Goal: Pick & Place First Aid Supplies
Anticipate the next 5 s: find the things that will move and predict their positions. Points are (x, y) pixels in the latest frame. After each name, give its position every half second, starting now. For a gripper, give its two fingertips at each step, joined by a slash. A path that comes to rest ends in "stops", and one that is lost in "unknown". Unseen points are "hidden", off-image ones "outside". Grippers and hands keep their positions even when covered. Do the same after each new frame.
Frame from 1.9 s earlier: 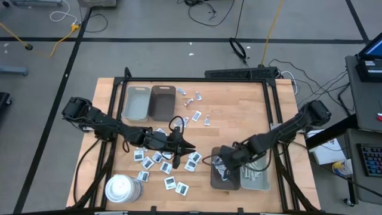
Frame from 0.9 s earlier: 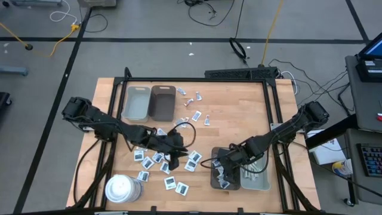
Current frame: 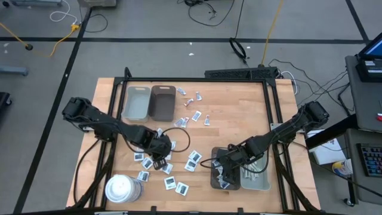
square white wipe packet: hidden hidden hidden hidden (184, 153) (188, 156) (193, 156) (194, 155) (198, 156) (213, 160) (218, 162)
robot's left gripper: (161, 154)/(162, 157) (160, 159)/(162, 162) (161, 160)/(161, 161) (167, 156)/(167, 156) (185, 157)/(185, 157) (186, 159)/(186, 159) (191, 156)/(191, 156) (191, 156)/(191, 156) (192, 153)/(192, 153) stops
robot's right gripper: (221, 175)/(222, 165) (219, 174)/(221, 165) (219, 175)/(220, 165) (217, 173)/(219, 164) (204, 166)/(206, 157) (194, 160)/(194, 149) (194, 160)/(193, 149) (193, 155)/(193, 149) (193, 153)/(193, 152) (213, 158)/(213, 158) (224, 163)/(224, 163)

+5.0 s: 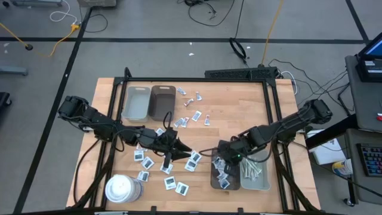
robot's left gripper: (193, 150)/(192, 156) (192, 151)/(191, 156) (192, 153)/(191, 158) (193, 149)/(192, 154) (195, 138)/(195, 142) (195, 135)/(195, 139) (183, 124)/(183, 129) (169, 114)/(170, 120) stops
robot's right gripper: (224, 163)/(224, 163) (226, 166)/(226, 166) (219, 170)/(220, 165) (216, 154)/(216, 149) (216, 123)/(218, 118) (219, 113)/(223, 111) (210, 112)/(214, 111) (204, 111)/(209, 110) (204, 120)/(209, 120) (206, 123)/(208, 123) (206, 121)/(206, 121)

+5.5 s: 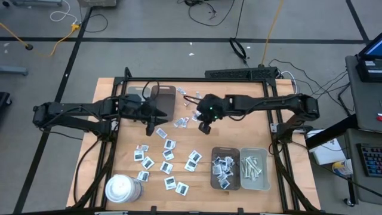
narrow white ointment sachet: (195, 113) (188, 116) (185, 116) (186, 116) (186, 116) hidden (164, 107) (165, 107) stops
robot's left gripper: (168, 114)/(169, 120) (174, 111)/(174, 117) (187, 112)/(188, 118) (188, 113)/(188, 114) (178, 114)/(178, 114) (162, 104)/(162, 104) (165, 102)/(165, 102) (164, 103)/(166, 104) (163, 99)/(170, 104) (169, 89)/(174, 94) (175, 78)/(177, 85)
robot's right gripper: (197, 117)/(197, 117) (188, 119)/(188, 119) (187, 118)/(187, 118) (187, 118)/(187, 118) (194, 117)/(194, 112) (199, 115)/(199, 108) (199, 115)/(199, 109) (199, 115)/(199, 109) (200, 115)/(199, 109) (201, 117)/(200, 112) (199, 110)/(197, 106)

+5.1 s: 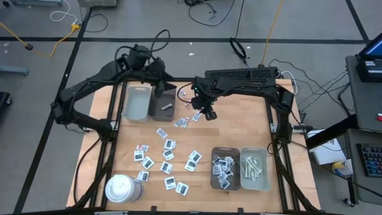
white and blue ointment sachet: (196, 116) (196, 116) (196, 116) (191, 113) (183, 107) (173, 100) (171, 102) (170, 106) (170, 109) (170, 112) (170, 113)
robot's left gripper: (175, 78)/(176, 86) (169, 82)/(170, 89) (164, 86)/(165, 93) (164, 85)/(165, 92) (164, 84)/(165, 92) (167, 90)/(166, 98) (174, 98)/(172, 105) (173, 102)/(173, 103) (169, 101)/(169, 101) (170, 104)/(170, 104) (167, 98)/(170, 103)
robot's right gripper: (199, 111)/(197, 106) (197, 115)/(195, 111) (196, 116)/(195, 113) (193, 112)/(193, 112) (183, 109)/(183, 109) (173, 99)/(173, 99) (172, 102)/(172, 102) (172, 102)/(172, 102) (173, 105)/(173, 102) (176, 114)/(175, 111) (177, 108)/(176, 106)

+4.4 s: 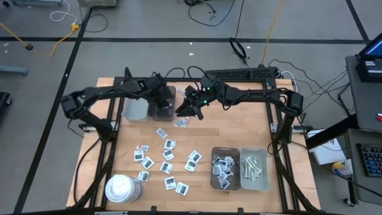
small white ointment sachet: hidden hidden hidden (199, 96) (199, 96) hidden hidden (199, 94) (197, 96) (185, 102) (186, 104)
robot's left gripper: (170, 105)/(170, 105) (168, 99)/(170, 103) (167, 98)/(171, 104) (168, 101)/(173, 106) (169, 101)/(173, 106) (170, 102)/(174, 108) (170, 103)/(174, 109) (170, 103)/(174, 109) (172, 103)/(176, 109) (184, 104)/(184, 110) (187, 101)/(187, 106)
robot's right gripper: (176, 113)/(175, 110) (177, 112)/(176, 110) (190, 98)/(193, 96) (206, 75)/(210, 74) (201, 82)/(205, 81) (198, 94)/(201, 92) (200, 98)/(201, 97) (203, 99)/(203, 99) (199, 96)/(199, 96) (187, 100)/(187, 100) (187, 104)/(187, 104)

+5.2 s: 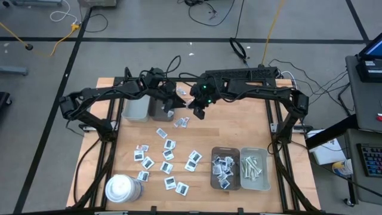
small white ointment sachet: (187, 105) (186, 105) (179, 105) (169, 106) (163, 106) hidden hidden hidden hidden hidden (163, 114)
robot's left gripper: (186, 102)/(186, 106) (185, 106)/(185, 106) (182, 108)/(182, 108) (166, 105)/(166, 105) (160, 106)/(160, 106) (158, 105)/(161, 107) (160, 104)/(165, 110) (162, 106)/(167, 112) (164, 108)/(169, 114) (165, 93)/(171, 100) (173, 96)/(177, 104)
robot's right gripper: (188, 105)/(188, 105) (187, 105)/(187, 105) (187, 106)/(187, 105) (188, 106)/(190, 99) (189, 105)/(191, 98) (191, 102)/(193, 94) (219, 108)/(220, 101) (235, 109)/(237, 103) (241, 107)/(245, 101) (245, 109)/(250, 104) (246, 106)/(251, 102)

